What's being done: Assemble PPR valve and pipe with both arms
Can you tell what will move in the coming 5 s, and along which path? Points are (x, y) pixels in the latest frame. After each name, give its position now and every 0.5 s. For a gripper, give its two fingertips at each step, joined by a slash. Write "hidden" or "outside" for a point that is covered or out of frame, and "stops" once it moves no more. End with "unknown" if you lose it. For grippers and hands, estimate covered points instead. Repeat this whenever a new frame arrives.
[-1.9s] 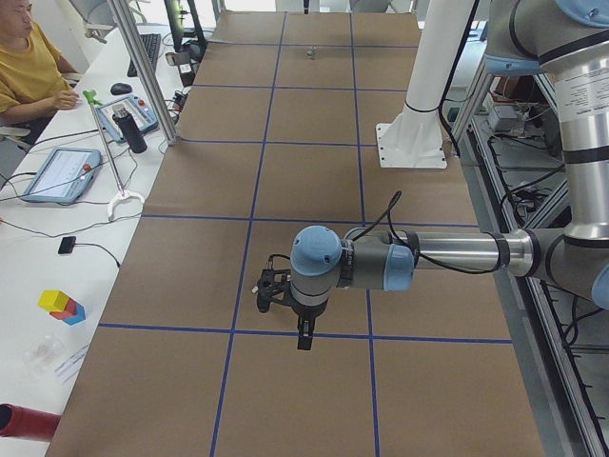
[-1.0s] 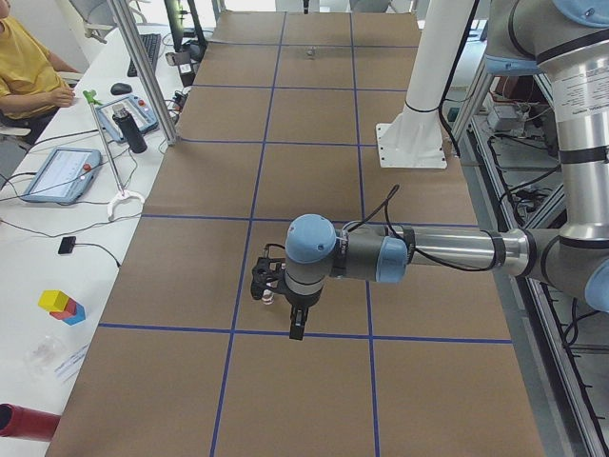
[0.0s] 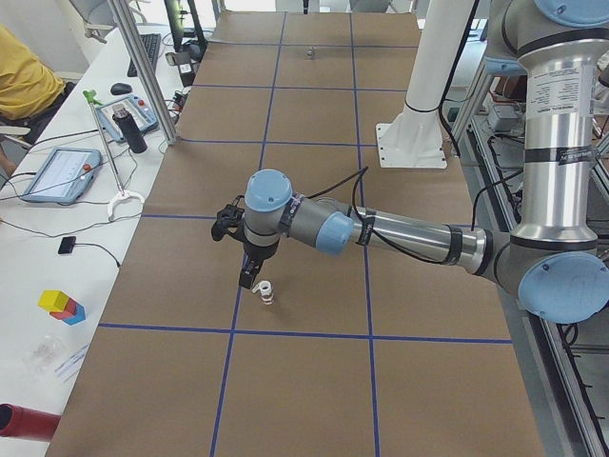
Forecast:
white PPR valve: (265, 292) (265, 292) (265, 292) (265, 292) (265, 292) (265, 292) (265, 292) (264, 286) (262, 280) (260, 274) (259, 230)
robot's left gripper: (248, 284)/(263, 255) (252, 279)/(270, 255) (254, 295)/(272, 271) (258, 297)/(275, 273) (261, 299)/(277, 276) (260, 299)/(276, 276) (259, 299)/(275, 277) (257, 302)/(272, 281) (260, 298)/(269, 284) (256, 282)/(263, 271) (255, 237)/(260, 226)

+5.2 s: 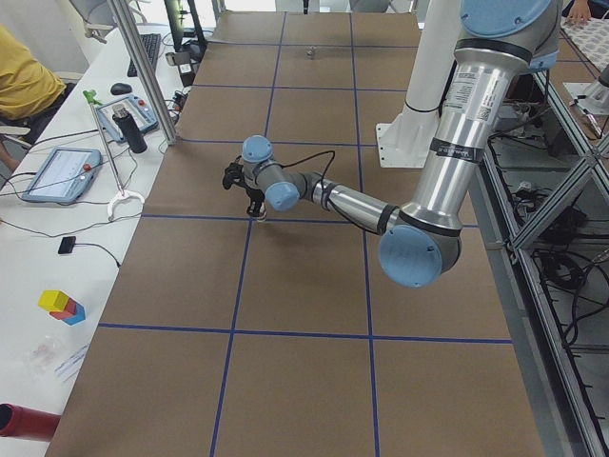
white PPR valve: (259, 210) (273, 170) (282, 142) (284, 139) stops
robot's left gripper: (256, 219)/(261, 208) (270, 171)/(272, 162) (283, 141)/(283, 134) (285, 133)/(285, 126) (285, 135)/(286, 128) (284, 139)/(286, 130) (283, 134)/(286, 120) (282, 131)/(288, 116) (264, 163)/(278, 148) (247, 228)/(265, 206) (233, 308)/(251, 277)

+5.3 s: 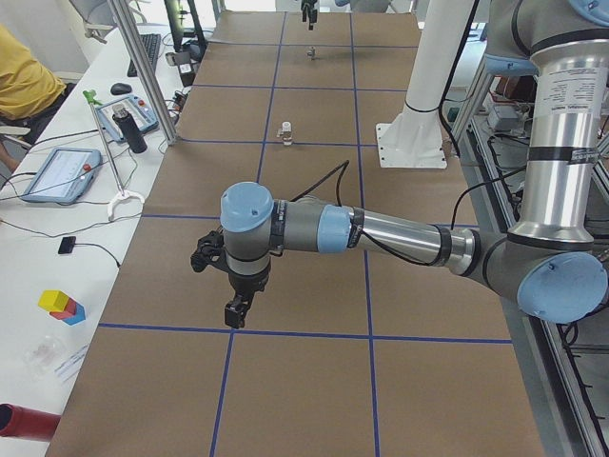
small metal pipe fitting: (311, 52) (311, 52) (311, 52) (311, 53) (310, 53) (309, 53) (297, 53) (286, 58) (284, 71) (288, 89) (289, 104)
robot's left gripper: (240, 324)/(259, 292) (240, 321)/(259, 289) (240, 318)/(259, 286) (239, 318)/(259, 286) (239, 317)/(259, 285) (241, 319)/(259, 287) (261, 333)/(267, 297) (271, 337)/(275, 300) stops
robot's right gripper: (310, 32)/(304, 24) (312, 46)/(306, 38) (314, 53)/(308, 45) (314, 55)/(310, 50) (314, 55)/(312, 52) (312, 55)/(310, 52) (299, 57)/(298, 54) (287, 55)/(285, 52) (284, 73)/(285, 71) (288, 90)/(291, 88) (289, 104)/(292, 101)

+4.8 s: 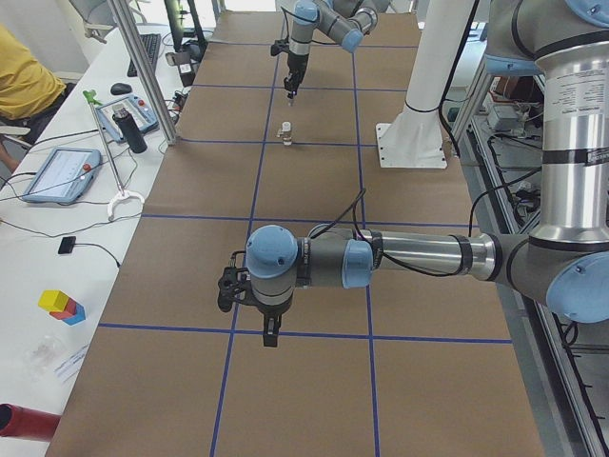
small metal pipe fitting: (290, 100) (288, 109) (286, 117) stops
robot's right gripper: (289, 99)/(292, 96) (289, 109)/(292, 106) (284, 116)/(287, 113) (283, 116)/(286, 112) (281, 115)/(285, 112) (281, 116)/(284, 112) (281, 116)/(284, 113) (283, 119)/(286, 115) stops

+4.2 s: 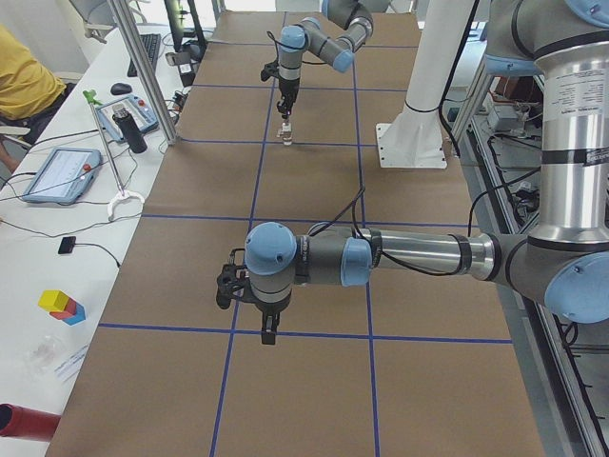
robot's left gripper: (270, 335)/(275, 299) (270, 335)/(275, 298) (269, 334)/(275, 298) (269, 334)/(275, 298) (270, 335)/(275, 298) (274, 338)/(279, 301) (275, 338)/(279, 301) (272, 340)/(277, 303) (268, 348)/(275, 314) (274, 355)/(279, 320) (271, 349)/(278, 314)
robot's right gripper: (283, 120)/(287, 116) (284, 120)/(287, 116) (284, 122)/(287, 119) (283, 125)/(286, 120) (280, 125)/(288, 113) (269, 107)/(278, 95) (265, 78)/(270, 66) (272, 46)/(272, 35) (288, 29)/(286, 19) (305, 24)/(304, 14) (311, 18)/(310, 9)

